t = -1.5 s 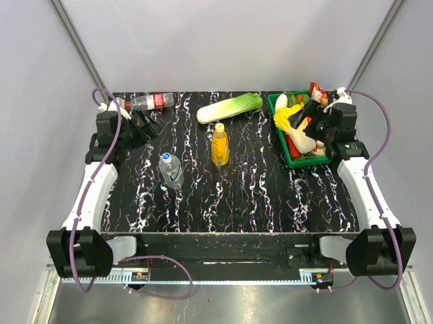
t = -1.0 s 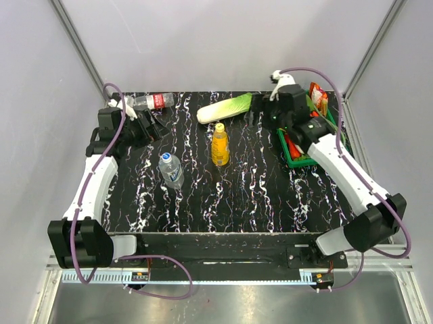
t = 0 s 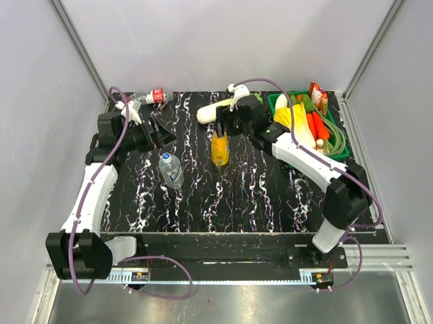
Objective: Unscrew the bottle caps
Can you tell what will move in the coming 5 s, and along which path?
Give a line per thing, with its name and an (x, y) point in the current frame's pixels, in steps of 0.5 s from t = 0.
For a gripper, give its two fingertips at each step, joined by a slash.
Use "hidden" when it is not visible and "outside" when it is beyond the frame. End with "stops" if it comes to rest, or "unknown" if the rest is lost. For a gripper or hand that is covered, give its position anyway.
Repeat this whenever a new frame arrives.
yellow bottle cap: (219, 127) (227, 122) (234, 117) (241, 112) (242, 113) (242, 113) (242, 113) (235, 115) (228, 121) (230, 122) (234, 122)
robot's left gripper: (161, 142)/(176, 137) (163, 141)/(179, 138) (171, 138)/(185, 140) (198, 137)/(211, 149) (207, 140)/(222, 154) (215, 149)/(225, 161) (216, 150)/(225, 161) (207, 152)/(219, 162) (195, 161)/(211, 168) (195, 159)/(212, 166) (199, 160)/(215, 167)
robot's right gripper: (214, 127)/(231, 122) (219, 130)/(222, 129) (220, 132)/(226, 130) (235, 118)/(240, 118) (236, 119)/(240, 119) (237, 118)/(241, 118) (237, 118)/(241, 118) (233, 114)/(247, 116) (230, 113)/(243, 118) (227, 113)/(238, 120) (226, 115)/(232, 120)

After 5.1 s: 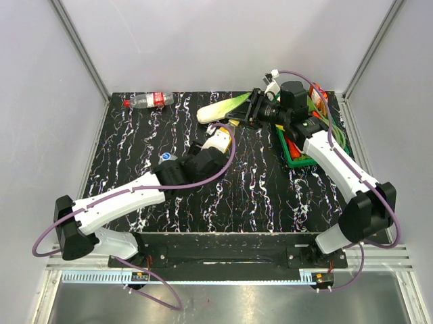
orange juice bottle: (218, 146) (219, 149) (220, 152) (221, 155) (225, 160) (229, 165) (228, 161) (216, 152) (211, 146) (214, 146) (219, 148)
yellow bottle cap: (234, 122) (236, 125) (237, 126) (236, 125) (240, 126) (244, 126) (242, 124) (229, 118) (223, 117) (228, 121) (237, 124)
robot's left gripper: (198, 160)/(215, 167) (199, 161)/(215, 168) (204, 162)/(220, 169) (211, 166)/(223, 173) (225, 170)/(231, 179) (232, 176)/(233, 186) (231, 171)/(233, 182) (216, 162)/(225, 171) (194, 157)/(210, 163) (192, 159)/(208, 166) (199, 159)/(214, 167)
robot's right gripper: (227, 116)/(232, 120) (228, 118)/(232, 120) (232, 120)/(236, 121) (230, 120)/(233, 120) (232, 120)/(233, 117) (237, 124)/(236, 119) (242, 125)/(246, 109) (239, 114)/(249, 108) (233, 116)/(244, 118) (229, 114)/(239, 120) (229, 116)/(235, 121)

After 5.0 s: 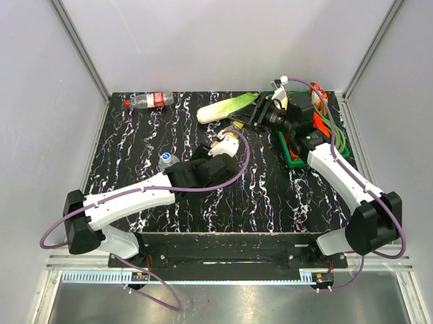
orange juice bottle: (220, 148) (220, 150) (219, 155) (219, 163) (224, 169) (227, 170) (223, 165) (223, 158) (223, 152) stops
yellow bottle cap: (237, 124) (237, 125) (237, 129) (236, 132) (242, 134) (245, 135) (241, 132) (239, 128) stops
robot's left gripper: (199, 159)/(214, 167) (198, 159)/(213, 167) (200, 163)/(215, 172) (208, 171)/(220, 180) (225, 179)/(229, 189) (228, 178)/(231, 190) (222, 176)/(227, 188) (211, 167)/(223, 177) (202, 159)/(218, 168) stops
robot's right gripper: (229, 116)/(235, 121) (231, 118)/(234, 120) (231, 124)/(234, 125) (228, 127)/(230, 127) (235, 130)/(234, 126) (239, 140)/(234, 126) (241, 135)/(240, 121) (237, 120)/(246, 116) (234, 123)/(245, 126) stops

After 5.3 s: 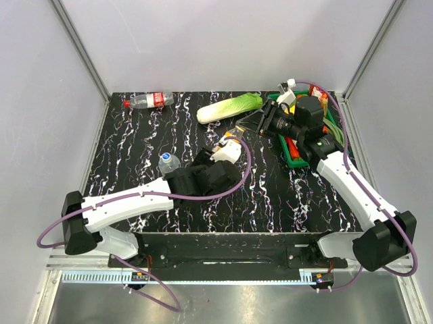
orange juice bottle: (223, 151) (223, 151) (221, 158) (221, 164) (225, 168) (224, 167) (209, 157) (194, 149) (195, 145) (202, 146) (208, 146)
yellow bottle cap: (241, 127) (241, 128) (236, 128) (236, 128) (242, 130) (241, 131) (224, 122) (205, 118) (206, 119) (213, 122) (221, 124)
robot's left gripper: (202, 161)/(217, 170) (203, 162)/(219, 170) (210, 167)/(223, 175) (221, 175)/(225, 184) (229, 179)/(227, 189) (227, 177)/(227, 188) (206, 166)/(215, 176) (183, 162)/(198, 168) (179, 161)/(195, 168) (187, 161)/(203, 168) (189, 162)/(205, 169)
robot's right gripper: (237, 123)/(241, 125) (238, 124)/(242, 125) (233, 124)/(236, 124) (233, 125)/(233, 123) (239, 129)/(237, 124) (243, 138)/(235, 123) (237, 124)/(241, 117) (230, 120)/(238, 121) (218, 122)/(227, 123) (213, 124)/(221, 126) (214, 121)/(221, 123)

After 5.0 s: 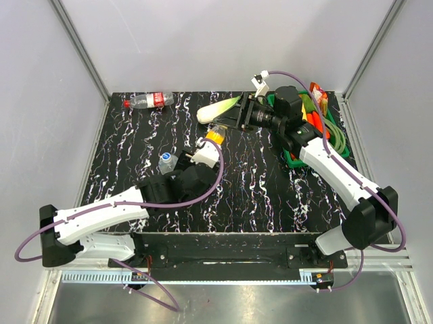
orange juice bottle: (208, 146) (212, 148) (215, 155) (218, 165) (221, 173) (222, 178) (221, 179) (219, 178) (214, 169) (205, 160) (204, 156)
yellow bottle cap: (221, 124) (225, 126) (228, 130) (231, 132) (236, 135) (241, 137) (244, 137) hidden hidden hidden hidden
robot's left gripper: (189, 162)/(205, 169) (190, 162)/(206, 170) (198, 168)/(213, 176) (213, 174)/(222, 183) (225, 184)/(226, 195) (226, 188)/(224, 200) (225, 192)/(222, 205) (223, 191)/(221, 204) (213, 177)/(219, 188) (198, 169)/(210, 178) (198, 168)/(210, 175)
robot's right gripper: (214, 120)/(221, 123) (217, 121)/(220, 122) (220, 126)/(223, 126) (222, 125)/(224, 123) (227, 131)/(227, 126) (233, 139)/(231, 131) (242, 131)/(239, 124) (242, 123)/(243, 118) (245, 126)/(248, 124) (248, 145)/(252, 144) (246, 160)/(251, 160)

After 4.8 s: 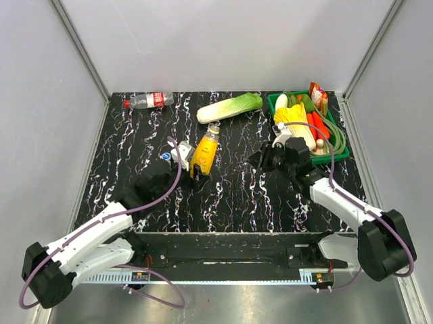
orange juice bottle: (204, 156) (206, 157) (202, 159) (202, 161) (205, 163) (221, 165) (225, 166) (225, 165) (223, 162) (227, 160) (233, 159)
robot's left gripper: (197, 168)/(209, 175) (198, 169)/(210, 176) (196, 171)/(208, 178) (195, 175)/(207, 181) (198, 174)/(210, 181) (212, 174)/(223, 183) (217, 175)/(228, 184) (218, 175)/(228, 184) (216, 171)/(227, 181) (216, 171)/(227, 181) (212, 168)/(229, 182)
robot's right gripper: (246, 159)/(251, 158) (246, 165)/(251, 165) (243, 163)/(261, 165) (243, 155)/(261, 155) (239, 146)/(254, 144) (232, 130)/(241, 128) (233, 130)/(235, 130) (233, 132)/(237, 131) (232, 134)/(237, 133) stops

